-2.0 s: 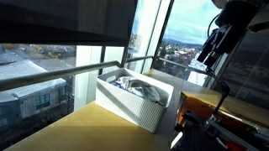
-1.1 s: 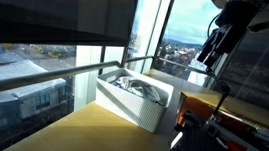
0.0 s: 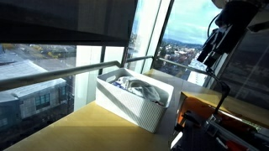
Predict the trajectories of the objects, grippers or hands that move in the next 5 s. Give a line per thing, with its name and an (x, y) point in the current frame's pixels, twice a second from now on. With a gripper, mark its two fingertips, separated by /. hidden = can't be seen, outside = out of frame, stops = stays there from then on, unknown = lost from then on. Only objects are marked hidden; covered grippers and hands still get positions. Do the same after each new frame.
purple checkered garment: (128, 89) (128, 89) (128, 89) (128, 89) (128, 89) (128, 89) (128, 89) (128, 92) (128, 92) (129, 87) (136, 72)
light grey garment: (141, 89) (141, 89) (141, 89) (141, 89) (141, 89) (141, 89) (141, 89) (141, 93) (141, 93) (142, 88) (147, 65)
gripper: (199, 61)/(206, 66) (199, 61)/(206, 66) (198, 60)/(205, 64) (171, 50)/(169, 51) (149, 60)/(142, 63) (143, 73)/(135, 77) (141, 84)/(133, 89) (139, 99)/(131, 105) (136, 102)/(133, 105) (136, 88)/(135, 88) (141, 56)/(141, 56)

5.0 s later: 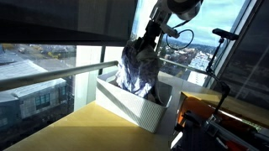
purple checkered garment: (136, 72) (144, 38) (154, 13) (146, 52) (139, 91) (131, 128) (120, 123) (95, 118) (98, 132) (91, 133) (88, 133)
light grey garment: (147, 65) (156, 22) (162, 6) (157, 41) (152, 76) (147, 108) (136, 99) (118, 96) (118, 120) (117, 122) (117, 123)
gripper: (141, 56)/(141, 56) (150, 11)/(150, 11) outside outside (142, 76)/(142, 76) (136, 101)/(136, 101) (121, 85)/(121, 85) (105, 83)/(105, 83) (106, 107)/(105, 108) (113, 71)/(104, 76) (133, 54)/(121, 56)

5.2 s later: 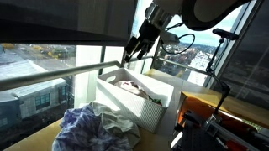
pale pink garment: (132, 90) (132, 90) (132, 91) (131, 89) (131, 85) (131, 61) (128, 19) (123, 16) (127, 73) (121, 102) (116, 102)
gripper: (138, 59)/(127, 61) (144, 79)/(134, 84) (142, 90)/(132, 96) (138, 98)/(134, 101) (134, 87)/(133, 88) (136, 49)/(135, 49) outside outside (133, 60)/(132, 61) (128, 85)/(127, 87) (121, 79)/(120, 80)

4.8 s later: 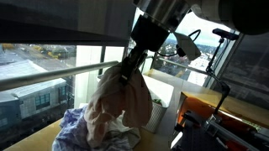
pale pink garment: (117, 103) (114, 100) (109, 120) (100, 132) stops
magenta garment: hidden hidden (133, 91) (133, 91) (133, 91) (133, 91) (133, 91) (132, 92) (131, 93) (129, 91) (125, 75)
red and green plush toy: (152, 102) (152, 102) (152, 102) (152, 102) (152, 102) (152, 102) (152, 102) (152, 102) (152, 102) (152, 102) (145, 99)
gripper: (123, 82)/(122, 83) (118, 78)/(117, 79) (115, 98)/(113, 100) (118, 88)/(108, 97) (127, 71)/(114, 77) (139, 77)/(128, 81) (141, 90)/(131, 96) (140, 101)/(130, 108) (138, 104)/(131, 109) (134, 104)/(133, 105) (129, 88)/(129, 88)

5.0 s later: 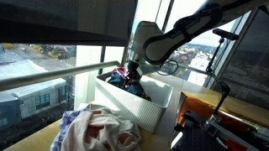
magenta garment: (125, 75) (129, 49) (133, 29) hidden hidden (111, 72) (110, 89) (110, 103) (112, 110) (114, 117) (115, 122)
dark teal garment: (126, 86) (125, 63) (132, 30) (132, 24) (123, 68) (114, 110) (113, 121) (114, 131) (112, 133) (109, 136) (107, 137)
white cloth: hidden (125, 81) (130, 55) (130, 55) (130, 101) (131, 144) (137, 148) hidden hidden hidden hidden
red and green plush toy: (145, 99) (145, 81) (153, 58) (160, 59) (160, 96) (160, 131) (156, 138) (158, 145) (157, 143) (156, 141) (155, 140)
gripper: (129, 88)/(129, 88) (131, 65)/(131, 65) (138, 30)/(138, 30) (138, 21)/(138, 21) (134, 61)/(134, 61) (124, 101)/(124, 101) (122, 111)/(122, 111) (123, 125)/(123, 125) (126, 120)/(121, 128) (128, 89)/(117, 99) (129, 75)/(117, 81)

